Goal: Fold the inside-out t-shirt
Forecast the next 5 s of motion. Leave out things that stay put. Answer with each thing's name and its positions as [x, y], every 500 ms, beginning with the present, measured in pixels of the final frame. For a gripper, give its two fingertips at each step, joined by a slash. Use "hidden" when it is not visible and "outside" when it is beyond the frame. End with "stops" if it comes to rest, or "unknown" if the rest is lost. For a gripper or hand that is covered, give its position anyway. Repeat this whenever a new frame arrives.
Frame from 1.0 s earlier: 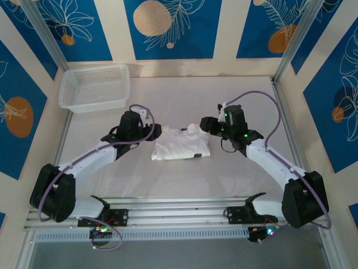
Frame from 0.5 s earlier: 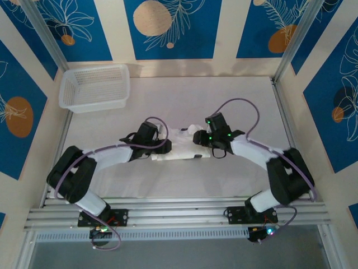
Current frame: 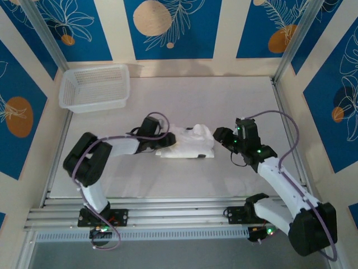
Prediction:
folded white t-shirt: [185, 142] [241, 143] [252, 143] [255, 130] [254, 120] [253, 112] [252, 103] [249, 98] [250, 96] [252, 89] [252, 89]
robot's left gripper: [167, 143]/[175, 141] [228, 142]/[237, 142] [200, 121]/[214, 124] [172, 134]/[188, 139] [169, 133]/[184, 137] [166, 134]/[182, 138] [163, 132]/[179, 137] [162, 132]/[178, 136] [160, 134]/[175, 137] [151, 133]/[167, 136] [131, 129]/[153, 131]
robot's right gripper: [216, 133]/[223, 138] [246, 137]/[249, 147] [249, 147]/[249, 160] [246, 139]/[248, 146] [243, 114]/[247, 120] [260, 119]/[264, 129] [262, 109]/[265, 116] [259, 94]/[263, 104] [242, 101]/[244, 112] [247, 89]/[249, 96] [244, 89]/[251, 98]

